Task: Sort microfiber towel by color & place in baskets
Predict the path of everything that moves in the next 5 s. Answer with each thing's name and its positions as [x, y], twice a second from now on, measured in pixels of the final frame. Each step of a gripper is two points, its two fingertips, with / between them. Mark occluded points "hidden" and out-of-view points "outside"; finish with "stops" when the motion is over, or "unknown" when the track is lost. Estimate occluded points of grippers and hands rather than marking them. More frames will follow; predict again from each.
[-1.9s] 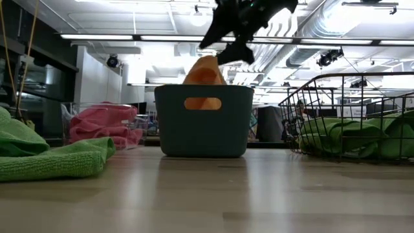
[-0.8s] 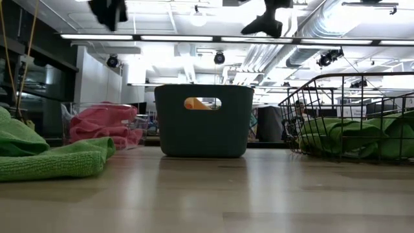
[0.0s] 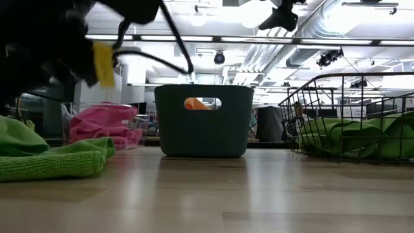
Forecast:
green microfiber towel: [16, 136] [23, 139] [154, 47] [246, 12] [317, 42] [348, 85] [351, 109] [355, 122] [358, 133] stops
green microfiber towel: [54, 161] [58, 161] [66, 157] [69, 156] stops
robot's left gripper: outside [8, 131]/[4, 131] outside outside outside [324, 18]/[326, 15] [317, 12]/outside [249, 19]/[253, 5] [165, 30]/[164, 9] [81, 103]/[63, 90] [72, 141]/[36, 146]
robot's right gripper: [261, 1]/[261, 28] [263, 4]/[263, 31] outside/[255, 21] outside outside outside outside outside outside/[274, 19] [261, 8]/[269, 29] [262, 8]/[270, 29]

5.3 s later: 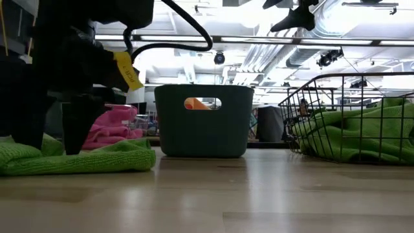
green microfiber towel: [71, 157] [63, 120] [265, 9] [296, 44] [327, 79] [354, 111] [354, 111] [354, 111] [356, 111] [369, 124] [369, 123]
robot's left gripper: [68, 161]/[31, 168] [83, 84]/[82, 83] outside outside [312, 52]/[314, 51] [302, 42]/[311, 33] [236, 21]/[238, 11] outside outside outside outside
robot's right gripper: [263, 9]/[271, 31] [263, 8]/[271, 30] outside outside outside outside outside [318, 37]/[322, 48] [304, 85]/[304, 85] [340, 129]/[340, 129] [326, 106]/[326, 106]

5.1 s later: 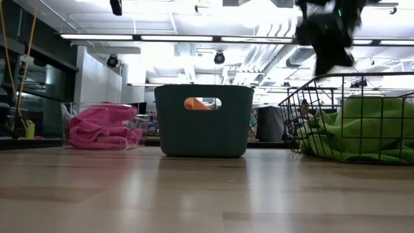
robot's left gripper: outside outside [136, 39]/[136, 39] [120, 42]/[120, 42] [115, 31]/[115, 31] [115, 31]/[115, 31] [107, 24]/[107, 24] [106, 51]/[106, 51] [103, 49]/[102, 49] stops
robot's right gripper: [316, 86]/[316, 86] outside [272, 2]/[272, 2] outside [330, 7]/[330, 7] [326, 23]/[326, 23] [334, 32]/[334, 32] [338, 40]/[338, 40] [340, 46]/[340, 46] [340, 50]/[340, 50] [340, 50]/[340, 50]

